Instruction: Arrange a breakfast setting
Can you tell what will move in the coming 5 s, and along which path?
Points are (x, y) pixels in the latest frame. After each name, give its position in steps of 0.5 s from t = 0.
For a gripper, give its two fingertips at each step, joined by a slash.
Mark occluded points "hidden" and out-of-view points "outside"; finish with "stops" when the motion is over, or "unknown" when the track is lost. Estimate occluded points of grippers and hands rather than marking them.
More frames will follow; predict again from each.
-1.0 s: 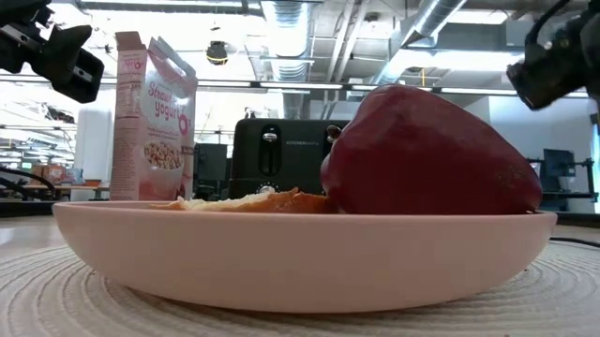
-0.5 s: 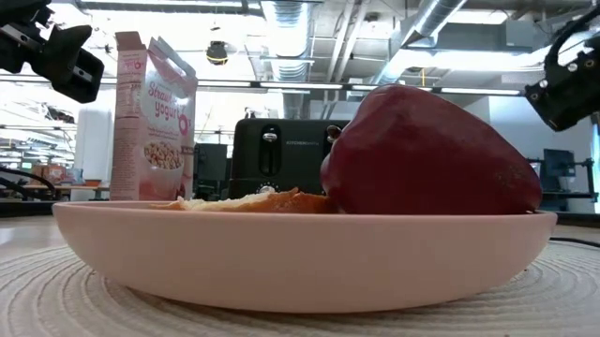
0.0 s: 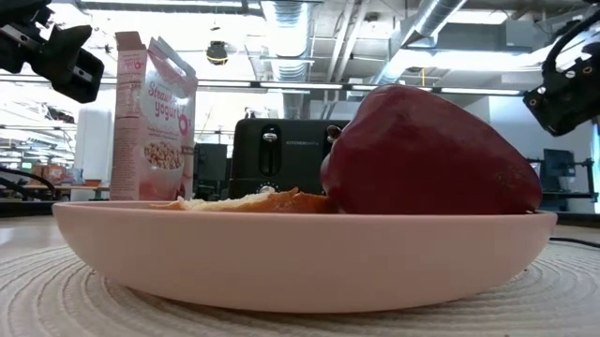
robot's right gripper: outside outside outside outside outside (587, 80)/(586, 106) outside outside outside/(592, 21) outside/(568, 91) outside/(577, 108)

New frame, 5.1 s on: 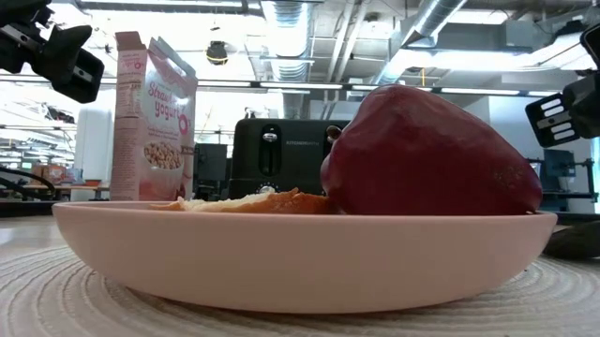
robot's left gripper: (88, 26)/outside (86, 25)/outside (122, 61)/(97, 40) (138, 60)/(120, 40) (142, 61)/(126, 41) (142, 62)/(126, 42) (142, 62)/(126, 42) (142, 61)/(126, 41) (139, 58)/(122, 38) stops
robot's right gripper: outside/(577, 109) (590, 74)/(555, 89) (503, 92)/(489, 103) (480, 81)/(472, 91) stops

